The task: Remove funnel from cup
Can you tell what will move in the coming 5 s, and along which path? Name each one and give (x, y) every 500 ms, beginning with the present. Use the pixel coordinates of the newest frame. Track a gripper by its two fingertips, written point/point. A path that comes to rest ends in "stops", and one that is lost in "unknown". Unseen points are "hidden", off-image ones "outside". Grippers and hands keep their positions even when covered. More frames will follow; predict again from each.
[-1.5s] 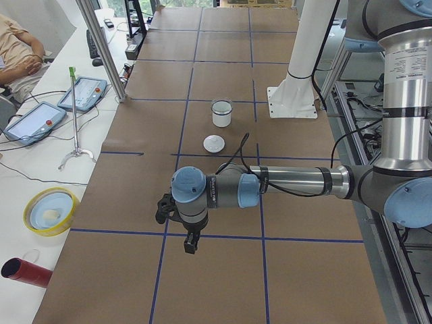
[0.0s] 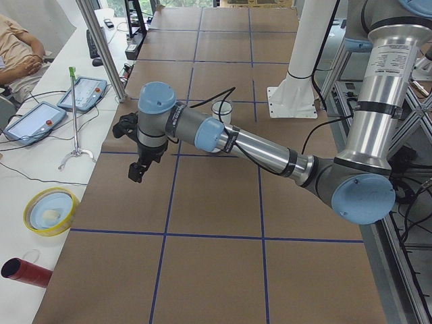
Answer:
clear funnel: (221, 107) (221, 107) (221, 107) (221, 107) (221, 107) (221, 107) (221, 107) (221, 102) (214, 98) (198, 95) (182, 93)
robot's left gripper: (140, 180)/(157, 163) (151, 144)/(165, 128) (178, 119)/(183, 103) (201, 102)/(202, 89) (215, 100)/(214, 89) (221, 105)/(220, 95) (221, 102)/(220, 98) (221, 98)/(221, 98) (218, 85)/(218, 84) (201, 72)/(201, 72) (177, 80)/(177, 80)

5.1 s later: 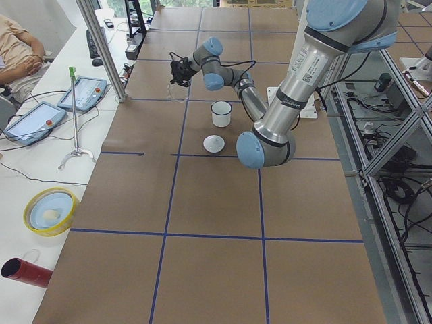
clear funnel: (178, 92) (166, 111) (157, 125) stops
robot's left gripper: (172, 85)/(172, 84) (157, 108)/(156, 107) (152, 119)/(152, 118) (153, 122)/(151, 118) (160, 121)/(152, 105) (173, 113)/(171, 98) (185, 116)/(187, 102) (204, 133)/(205, 119) (213, 141)/(213, 128) (212, 144)/(212, 130) (212, 145)/(212, 132)

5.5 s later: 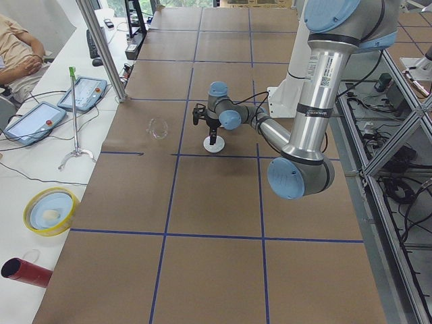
white round lid: (214, 143) (214, 143) (214, 143) (214, 142) (215, 130) (217, 106) (218, 101) (219, 102) (219, 104) stops
robot's left gripper: (212, 145)/(212, 134) (213, 145)/(213, 135) (214, 145)/(214, 135) (214, 144)/(214, 138) (214, 137)/(214, 132) (216, 108)/(216, 103) (219, 93)/(218, 88) (219, 101)/(217, 97) (220, 103)/(218, 99) stops

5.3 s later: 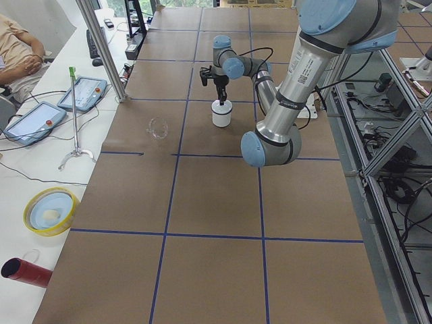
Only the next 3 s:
robot's left gripper: (222, 106)/(221, 101) (223, 107)/(220, 99) (215, 105)/(215, 92) (189, 128)/(196, 113) (178, 194)/(188, 175) (199, 243)/(204, 218) (202, 247)/(206, 221)

